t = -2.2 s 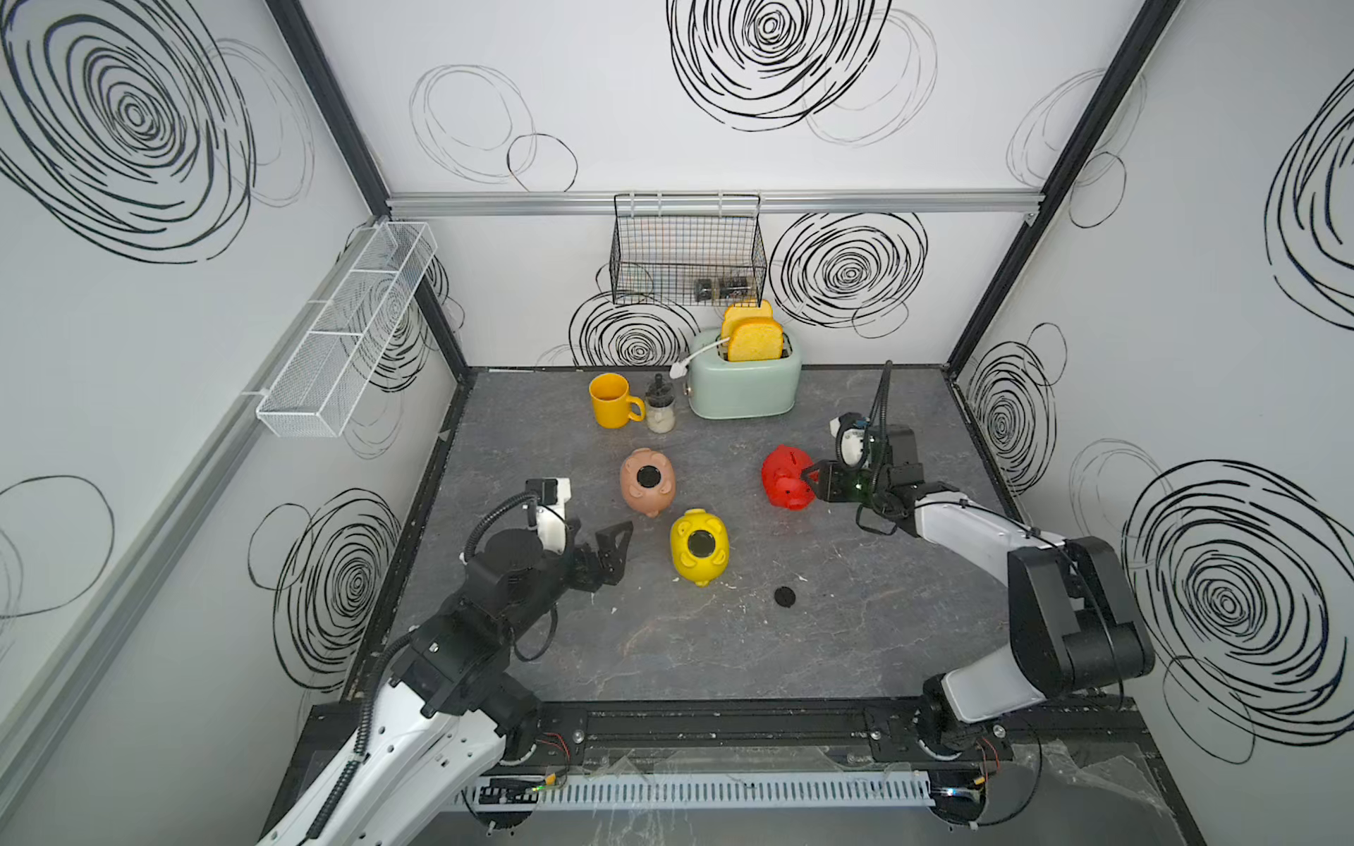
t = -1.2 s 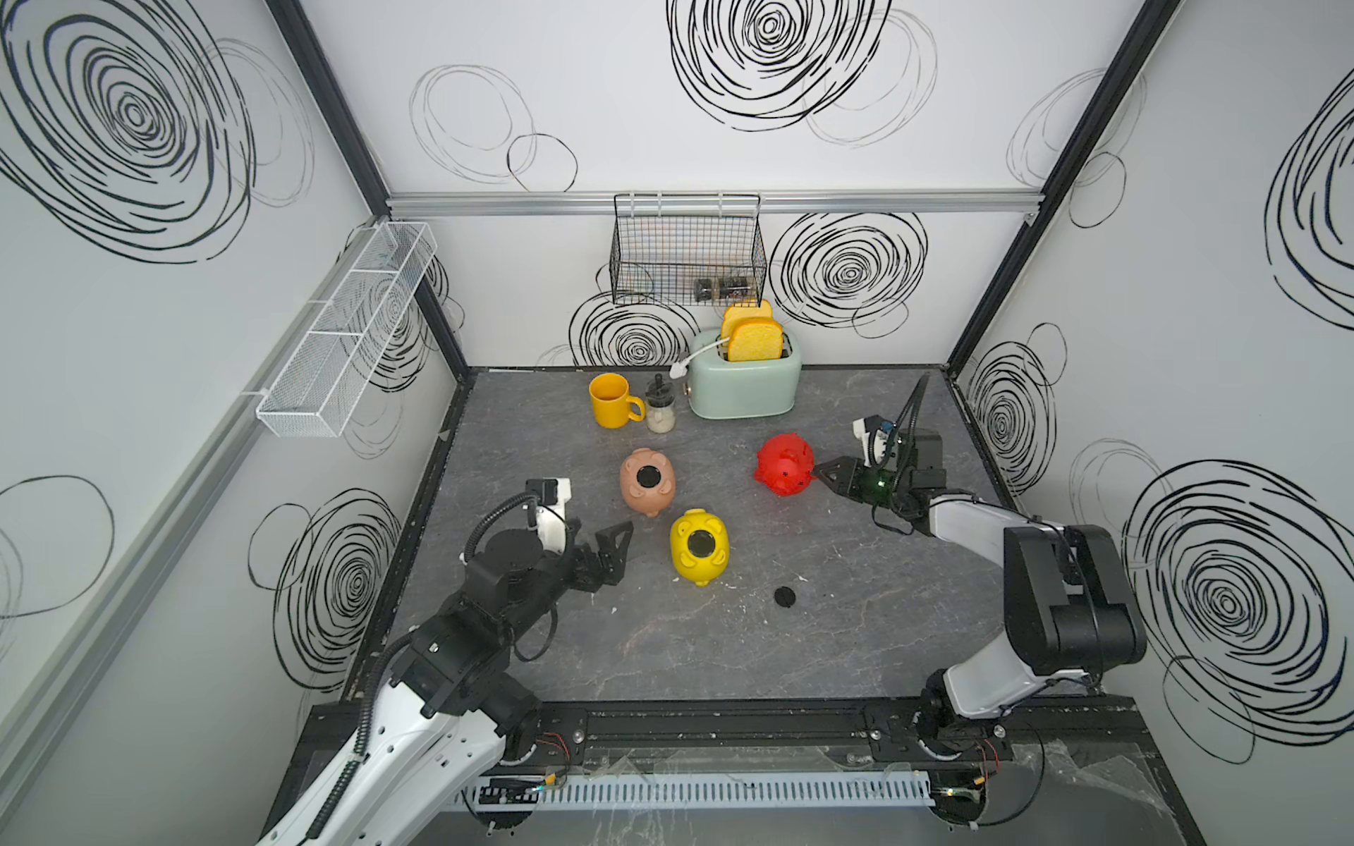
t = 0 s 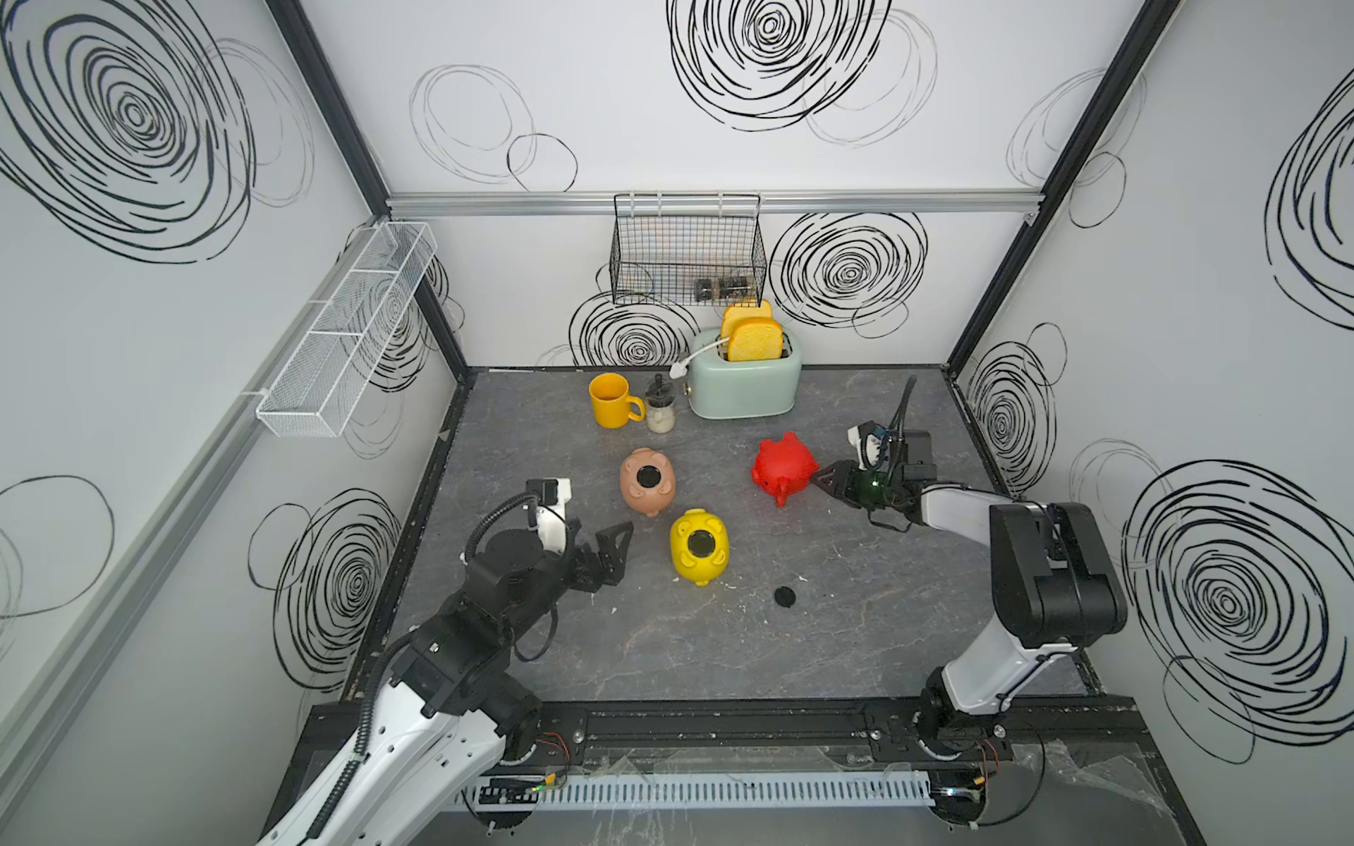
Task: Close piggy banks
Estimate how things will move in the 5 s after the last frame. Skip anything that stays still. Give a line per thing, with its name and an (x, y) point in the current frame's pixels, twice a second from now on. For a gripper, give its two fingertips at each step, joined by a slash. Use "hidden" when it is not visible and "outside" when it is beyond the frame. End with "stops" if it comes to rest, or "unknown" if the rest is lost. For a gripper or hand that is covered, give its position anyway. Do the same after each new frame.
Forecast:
robot's right gripper: (811, 477)/(821, 482) (809, 470)/(818, 475) (807, 468)/(817, 473) (807, 463)/(817, 468) (808, 462)/(821, 468) (821, 433)/(850, 441) (764, 424)/(812, 412) (757, 434)/(803, 421) (758, 444)/(805, 433) stops

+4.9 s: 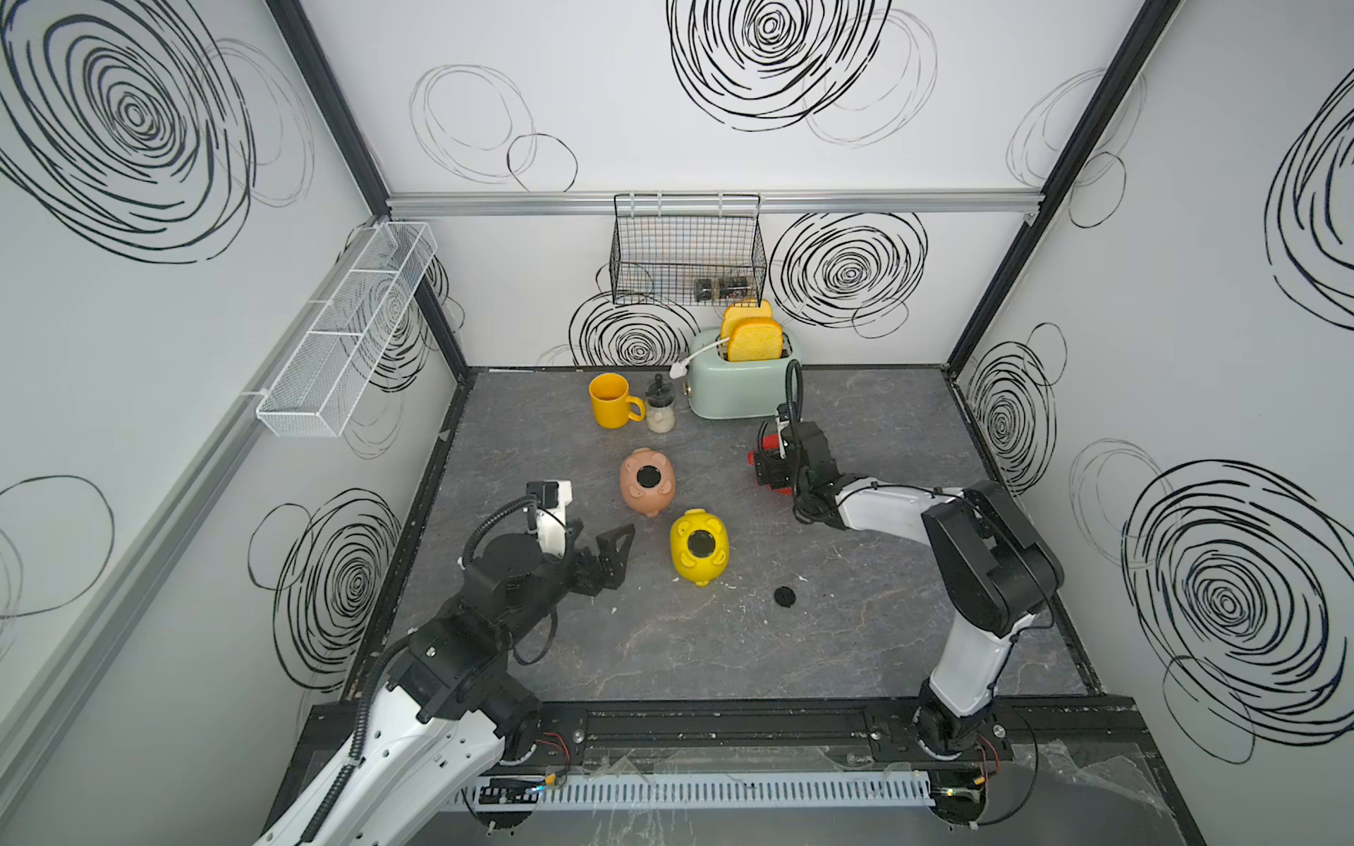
robot's left gripper: (583, 522)/(633, 528) (583, 522)/(633, 528) (583, 522)/(633, 528) (583, 522)/(633, 528) (583, 522)/(633, 528) (583, 523)/(633, 528) (583, 523)/(633, 529) (582, 523)/(632, 528) (582, 523)/(632, 529) (595, 533)/(647, 544) (624, 540)/(673, 556)
robot's right gripper: (761, 453)/(806, 444) (777, 441)/(811, 440) (787, 437)/(816, 440) (794, 436)/(820, 445) (799, 439)/(822, 451) (803, 445)/(825, 460) (803, 452)/(821, 473) (804, 448)/(822, 472) (821, 456)/(846, 475) (788, 510)/(820, 517) (796, 521)/(826, 526)

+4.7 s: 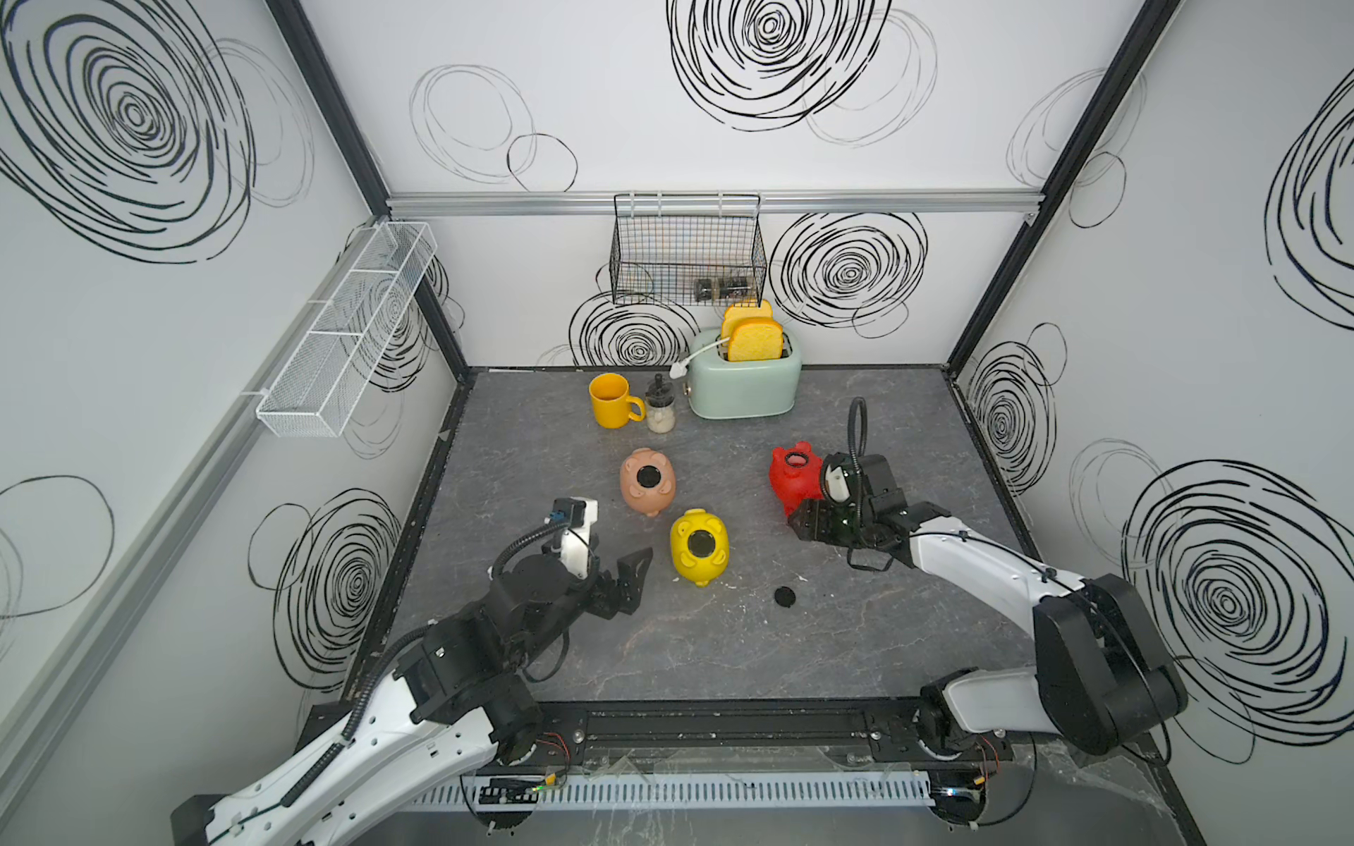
robot's left gripper: (599, 538)/(650, 551) (661, 513)/(707, 527) (716, 463)/(752, 466) (754, 445)/(790, 446) (763, 436)/(794, 435) (765, 442)/(790, 443) (766, 444)/(791, 445) (761, 451)/(787, 451) (757, 462)/(783, 462) (765, 473)/(791, 475) (763, 456)/(790, 458)
robot's right gripper: (789, 521)/(821, 526) (797, 519)/(827, 524) (800, 519)/(827, 523) (799, 525)/(825, 529) (799, 526)/(823, 530) (797, 521)/(821, 525) (802, 514)/(826, 519) (809, 510)/(832, 517) (817, 504)/(839, 513) (825, 496)/(846, 508) (826, 495)/(847, 507)

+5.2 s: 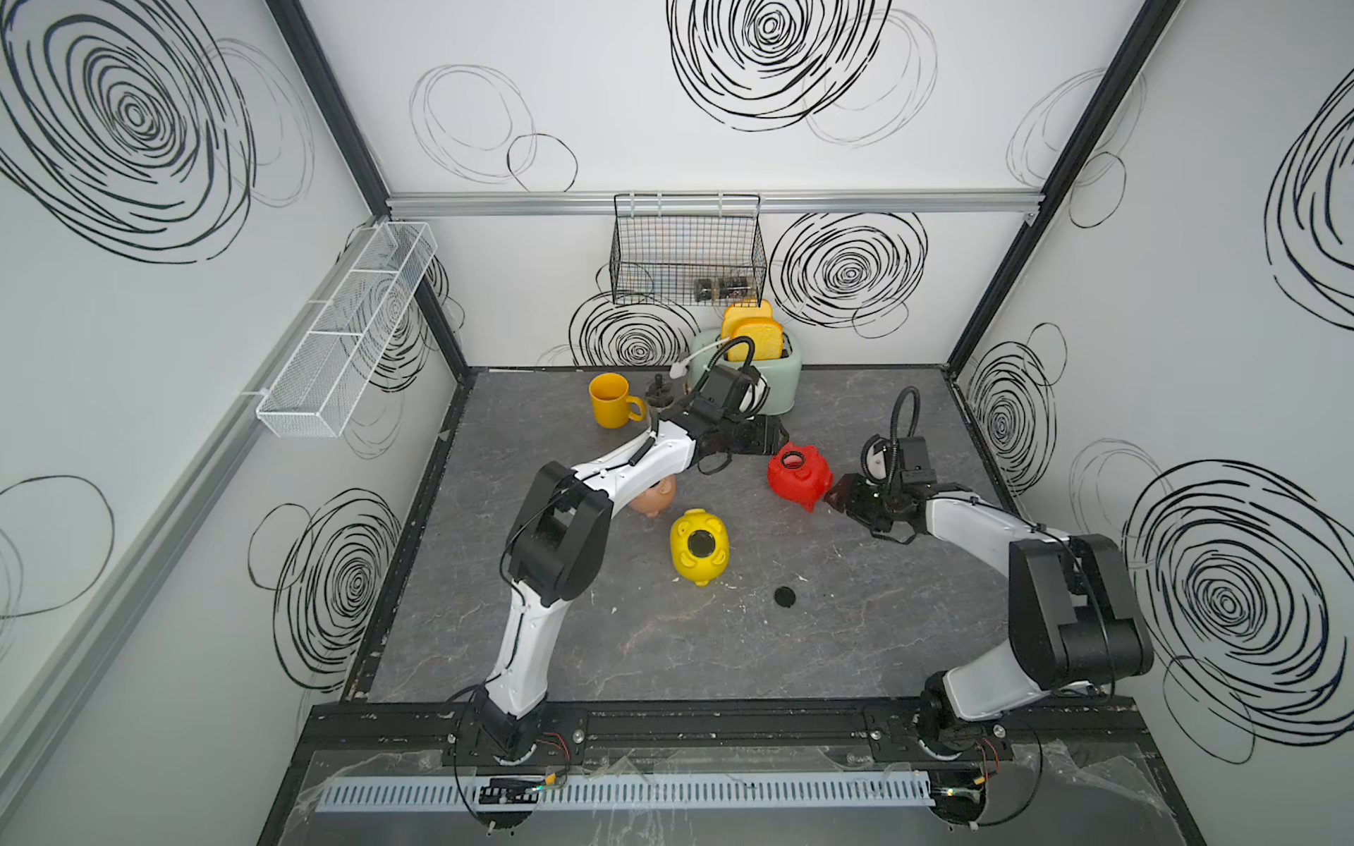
robot's left gripper: (763, 437)/(790, 438) (766, 435)/(794, 433) (777, 440)/(804, 439) (779, 444)/(806, 442) (764, 453)/(791, 450) (755, 439)/(783, 436) (755, 436)/(782, 433) (760, 447)/(787, 446) (746, 471)/(773, 470) (738, 472)/(769, 471) (733, 467)/(766, 466)

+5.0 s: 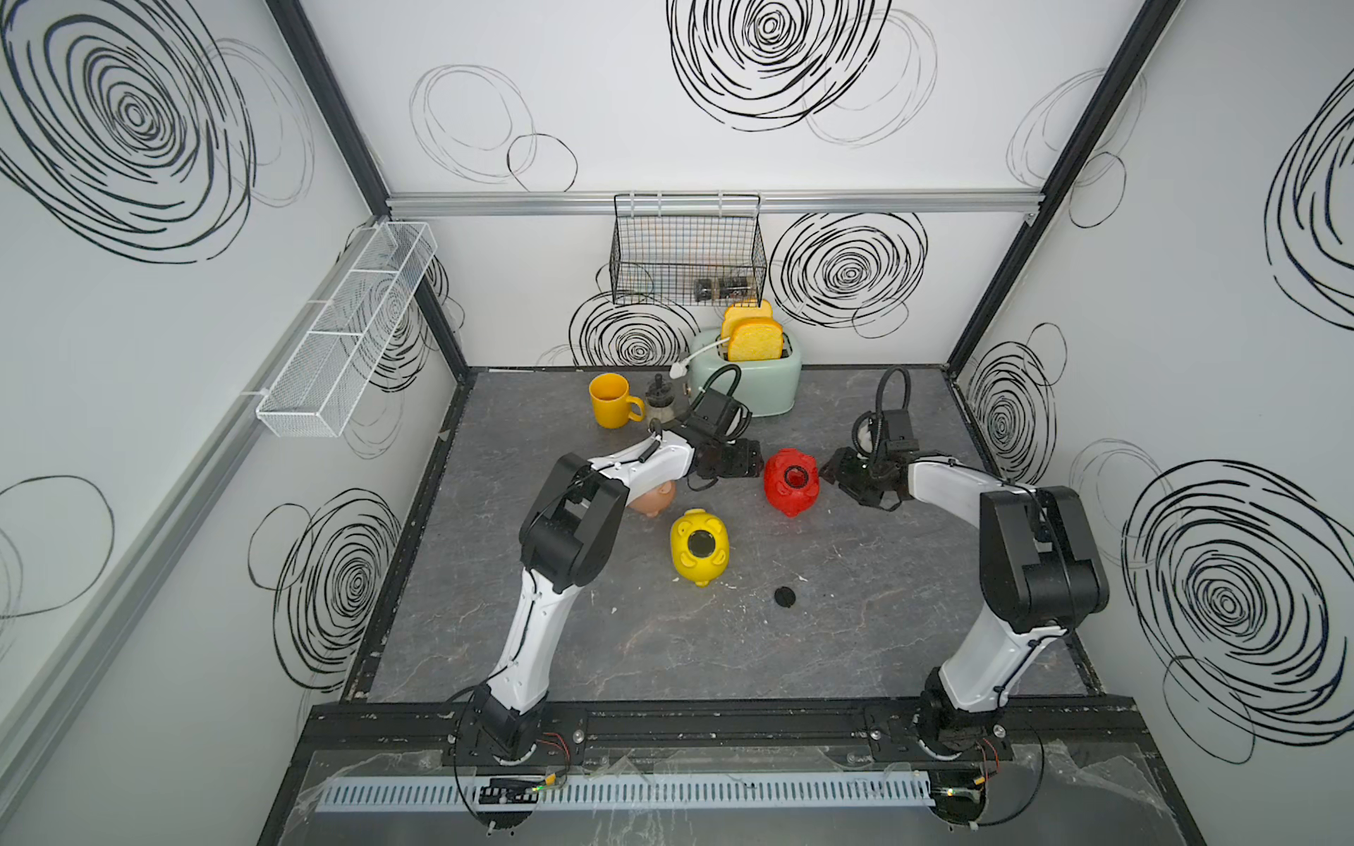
robot's left gripper: (733, 467)/(766, 466) (708, 458)/(743, 456) (656, 474)/(694, 481) (616, 522)/(654, 535) stops
robot's right gripper: (820, 471)/(841, 486) (840, 476)/(861, 490) (817, 517)/(836, 524) (783, 577)/(798, 579) (774, 592)/(786, 593) (774, 598)/(787, 599) (779, 599)/(789, 600) stops

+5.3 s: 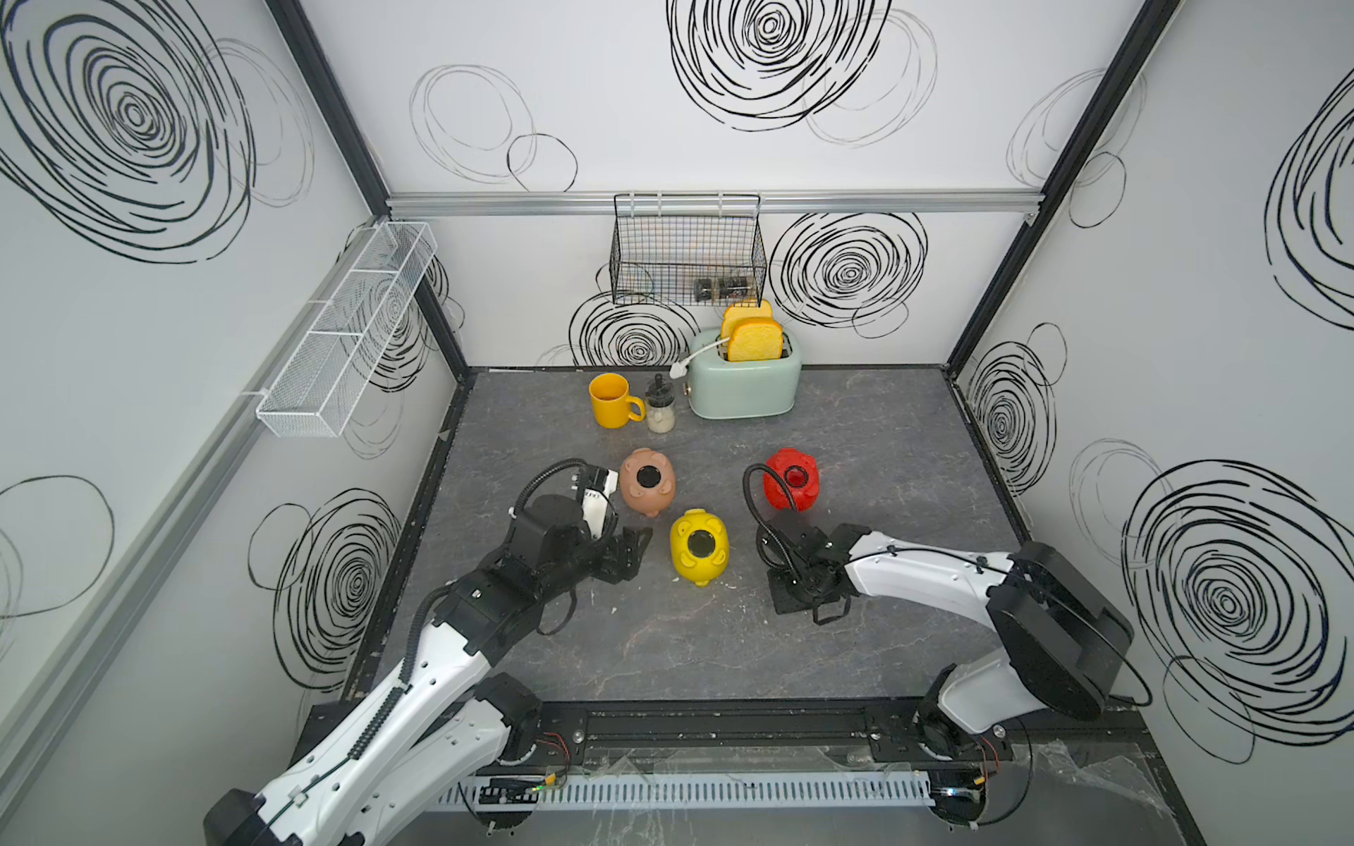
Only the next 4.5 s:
robot's right gripper: (787, 603)/(789, 603) (788, 600)/(790, 600) (789, 599)/(790, 599) (805, 603)/(807, 602) (820, 515)/(822, 515) (813, 469)/(814, 469) (800, 476)/(802, 477) stops

